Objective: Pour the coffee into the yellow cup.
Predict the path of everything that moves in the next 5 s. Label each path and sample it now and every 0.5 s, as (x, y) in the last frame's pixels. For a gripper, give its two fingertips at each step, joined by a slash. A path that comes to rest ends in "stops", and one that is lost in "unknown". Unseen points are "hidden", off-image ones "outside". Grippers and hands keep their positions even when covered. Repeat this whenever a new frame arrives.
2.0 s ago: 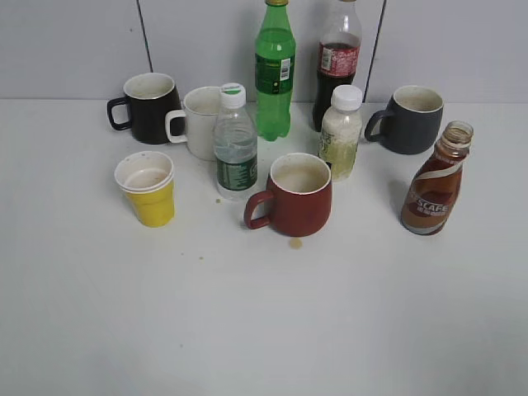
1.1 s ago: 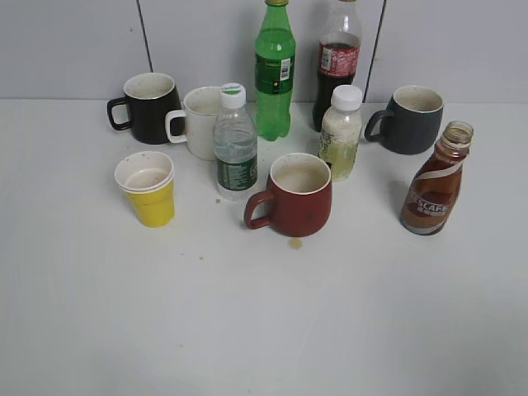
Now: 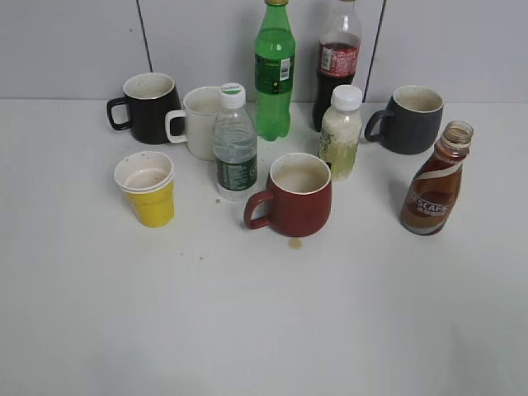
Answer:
yellow paper cup: (147, 188) (147, 188) (147, 188) (147, 188) (147, 188) (147, 188) (149, 186) (149, 181) (143, 166) (141, 160) (166, 177)
robot's left gripper: outside outside outside/(1, 80) (34, 152)/(57, 156) (78, 205)/(108, 218) (118, 200)/(148, 220) (155, 188)/(182, 207) (161, 179)/(183, 195) (160, 166)/(178, 178) (163, 158)/(180, 173) (189, 181)/(202, 199)
robot's right gripper: outside outside (526, 55)/outside (460, 120)/(511, 111) (433, 203)/(478, 193) (428, 223)/(471, 212) (429, 223)/(472, 213) (429, 223)/(473, 213) (424, 209)/(467, 199) (408, 200)/(448, 192) (401, 197)/(434, 191)

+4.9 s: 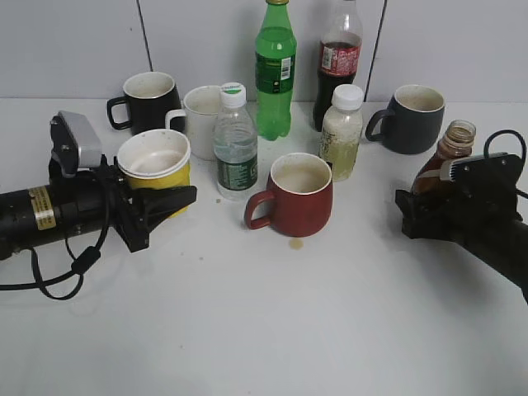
yellow paper cup: (156, 172) (197, 191) (233, 203) (253, 207) (263, 194) (266, 192) (267, 185) (269, 189) (271, 195) (272, 199) (272, 200)
brown Nescafe coffee bottle: (436, 179) (431, 149) (382, 123) (340, 120) (330, 113) (328, 102) (326, 100) (322, 102) (319, 105) (316, 108) (315, 109)
robot's left gripper: (182, 175)/(195, 193) (226, 198)/(237, 220) (256, 202)/(267, 224) (276, 227)/(286, 252) (285, 198)/(296, 223) (285, 197)/(296, 222) (288, 187)/(298, 211) (289, 192)/(299, 217) (291, 199)/(300, 226) (292, 205)/(300, 233) (292, 207)/(300, 235)
robot's right gripper: (400, 198)/(436, 190) (389, 184)/(421, 174) (346, 146)/(376, 121) (313, 150)/(331, 111) (317, 135)/(327, 92) (315, 117)/(321, 72) (316, 116)/(319, 71) (318, 116)/(317, 71) stops

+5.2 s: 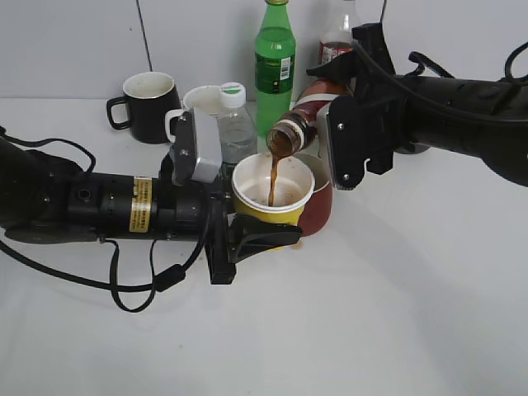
yellow paper cup: (272, 200) (272, 200) (272, 200) (272, 200) (272, 200) (253, 178) (220, 149) (177, 147) (155, 155) (156, 164) (161, 169)
brown Nescafe coffee bottle: (314, 110) (314, 110) (314, 110) (314, 110) (315, 107) (326, 83) (350, 56) (414, 85) (427, 119) (420, 134) (416, 139)
robot's left gripper: (292, 207)/(300, 235) (292, 207)/(300, 234) (292, 207)/(300, 234) (292, 207)/(299, 234) (292, 207)/(299, 234) (289, 195)/(298, 219) (236, 150)/(249, 170) (181, 150)/(197, 164) (172, 161)/(190, 172) (169, 169)/(187, 177) (174, 174)/(193, 182)
robot's right gripper: (320, 115)/(315, 72) (320, 115)/(314, 72) (320, 114)/(314, 72) (320, 114)/(314, 72) (320, 114)/(315, 71) (314, 109)/(319, 64) (325, 73)/(359, 47) (396, 111)/(435, 101) (387, 156)/(422, 149) stops

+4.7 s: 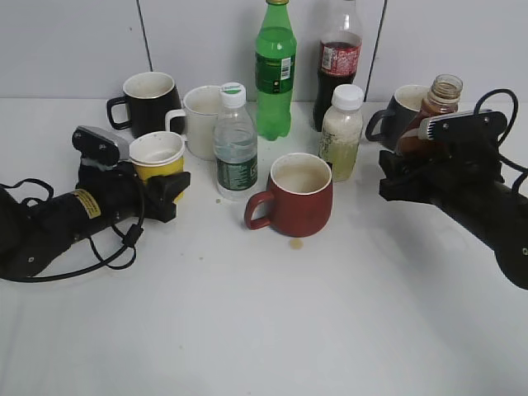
brown Nescafe coffee bottle: (420, 134) (414, 142) (407, 150) (405, 154) (404, 158) (403, 162) stops
robot's left gripper: (173, 171)/(191, 179) (171, 177)/(196, 188) (163, 185)/(191, 197) (155, 196)/(183, 207) (131, 205)/(162, 214) (73, 173)/(114, 180) outside/(8, 187) outside stops
robot's right gripper: (386, 157)/(421, 151) (386, 155)/(421, 148) (375, 163)/(408, 157) (370, 180)/(405, 173) (370, 193)/(411, 186) (391, 200)/(436, 193) (444, 213)/(495, 204) outside outside stops

